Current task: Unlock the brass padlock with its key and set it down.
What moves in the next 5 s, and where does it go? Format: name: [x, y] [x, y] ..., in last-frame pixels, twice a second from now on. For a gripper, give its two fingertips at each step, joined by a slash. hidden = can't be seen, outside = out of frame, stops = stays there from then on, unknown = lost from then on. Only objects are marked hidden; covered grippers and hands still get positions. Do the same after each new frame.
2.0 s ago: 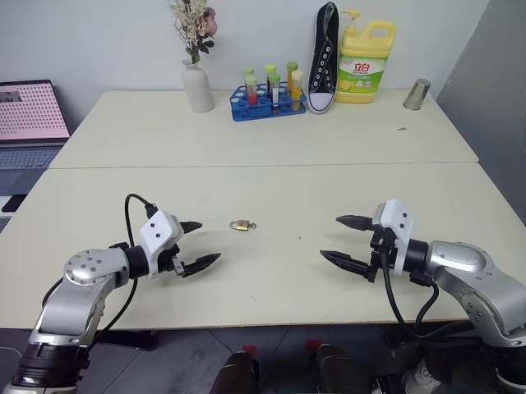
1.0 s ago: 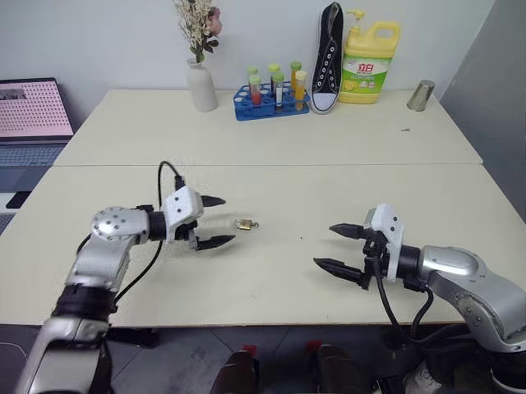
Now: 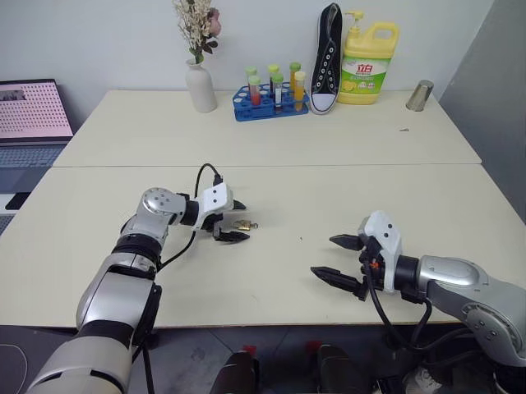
brass padlock: [242, 225] [240, 231] [256, 225] [270, 217] stops
small metal key: [254, 226] [252, 232] [270, 225] [284, 218] [288, 217] stops
left gripper: [247, 208]/[250, 236] [248, 228]/[249, 236] [265, 220]/[265, 228] [279, 209]/[279, 220] [283, 209]/[283, 220] stops
right gripper: [329, 239]/[310, 268] [329, 235]/[310, 264] [317, 221]/[300, 251] [302, 211]/[286, 239] [291, 215]/[280, 233] [287, 218]/[285, 224] [289, 216]/[284, 225] [289, 212]/[282, 222] [287, 217]/[285, 219] stops

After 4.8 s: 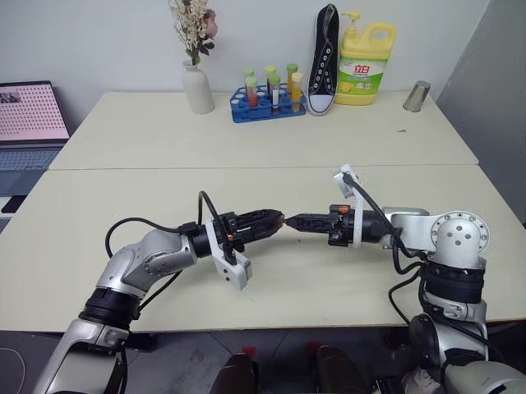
brass padlock: [273, 219] [271, 219] [272, 220] [272, 222] [274, 220] [277, 218] [279, 218] [287, 209] [298, 198] [301, 195] [295, 204]
small metal key: [288, 221] [286, 221] [286, 222] [286, 224] [288, 222] [291, 219] [293, 220] [302, 212] [312, 201] [317, 199] [313, 206]
left gripper: [283, 213]/[283, 222] [281, 213]/[281, 222] [281, 214]/[281, 224] [281, 216]/[281, 226] [283, 214]/[283, 224] [286, 212]/[285, 223] [288, 213]/[287, 224] [275, 205]/[280, 225] [258, 196]/[272, 226] [258, 192]/[272, 216] [281, 194]/[282, 198]
right gripper: [285, 220]/[284, 222] [284, 220]/[283, 222] [282, 225]/[280, 227] [280, 229]/[277, 233] [290, 227]/[281, 243] [296, 218]/[283, 240] [288, 209]/[277, 224] [294, 204]/[288, 214] [302, 195]/[298, 202] [304, 193]/[300, 200] [298, 201]/[294, 209]

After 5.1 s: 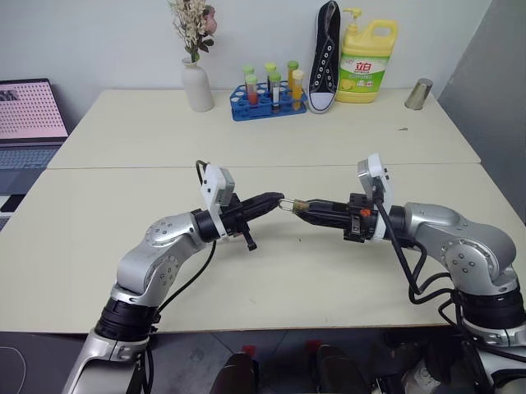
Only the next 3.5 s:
brass padlock: [294, 205] [294, 209] [295, 212] [296, 212] [298, 213] [299, 214] [292, 237] [296, 236]
small metal key: [312, 208] [312, 211] [313, 213] [314, 214] [313, 217] [316, 218] [306, 241] [307, 243]
left gripper: [284, 195]/[284, 198] [286, 201]/[288, 205] [287, 207]/[289, 211] [289, 212]/[291, 216] [289, 209]/[291, 213] [270, 241]/[271, 245] [251, 241]/[256, 270] [245, 232]/[256, 269]
right gripper: [298, 203]/[293, 211] [298, 206]/[294, 214] [299, 209]/[295, 217] [299, 209]/[296, 218] [299, 212]/[296, 221] [302, 213]/[298, 221] [296, 236]/[293, 244] [318, 224]/[306, 241]

